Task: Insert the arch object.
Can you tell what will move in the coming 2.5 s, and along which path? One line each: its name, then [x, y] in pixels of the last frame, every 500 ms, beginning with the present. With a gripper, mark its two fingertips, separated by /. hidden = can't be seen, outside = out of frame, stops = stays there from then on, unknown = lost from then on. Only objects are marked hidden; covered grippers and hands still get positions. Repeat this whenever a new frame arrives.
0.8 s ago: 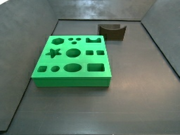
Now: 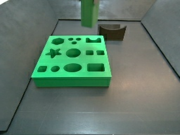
green arch block: [90, 10] [91, 16] [92, 22] [93, 27] [94, 28] [93, 33]
robot gripper: [95, 4]/[84, 1] [94, 12]/[84, 8] [92, 20]/[85, 15] [90, 28]/[86, 22] [89, 29]/[88, 23] [87, 33]/[88, 27]

